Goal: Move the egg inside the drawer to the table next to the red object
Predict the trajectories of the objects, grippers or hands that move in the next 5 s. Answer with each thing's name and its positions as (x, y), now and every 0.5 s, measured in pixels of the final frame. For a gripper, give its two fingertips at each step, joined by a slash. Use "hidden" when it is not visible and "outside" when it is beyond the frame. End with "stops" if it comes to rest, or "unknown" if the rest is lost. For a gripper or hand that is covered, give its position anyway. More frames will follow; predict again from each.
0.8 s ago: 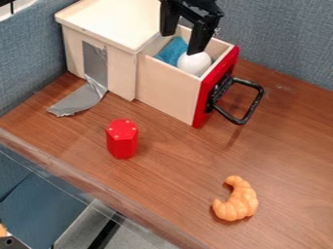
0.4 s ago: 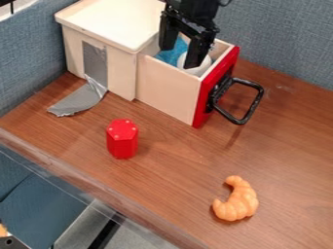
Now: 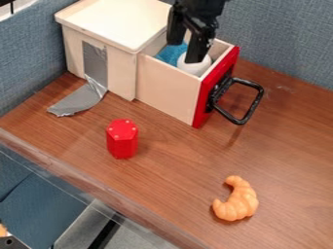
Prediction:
white egg: (194, 64) (194, 64) (194, 64) (194, 64) (193, 65) (191, 60) (191, 44) (194, 30) (203, 53) (195, 90) (183, 121)
black robot gripper: (174, 43)/(193, 61) (177, 47)/(194, 66) (179, 50)/(196, 70) (182, 54)/(198, 74) (181, 60)/(198, 78) (179, 58)/(197, 75) (179, 41)/(198, 61) (182, 27)/(203, 50) (188, 50)/(214, 72) (177, 89)/(207, 112) (163, 120)/(195, 143)

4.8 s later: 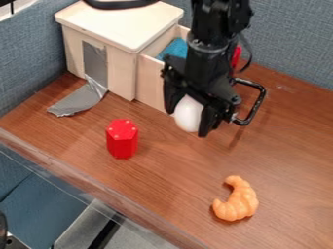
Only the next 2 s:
white egg: (191, 113) (171, 133) (157, 146) (151, 149) (146, 153)
red hexagonal block: (122, 139) (122, 139) (121, 138) (118, 138) (116, 137)
black robot gripper: (171, 112)/(203, 135) (151, 132)/(183, 154) (138, 143)/(170, 165) (135, 140)/(167, 163) (131, 137)/(164, 161)

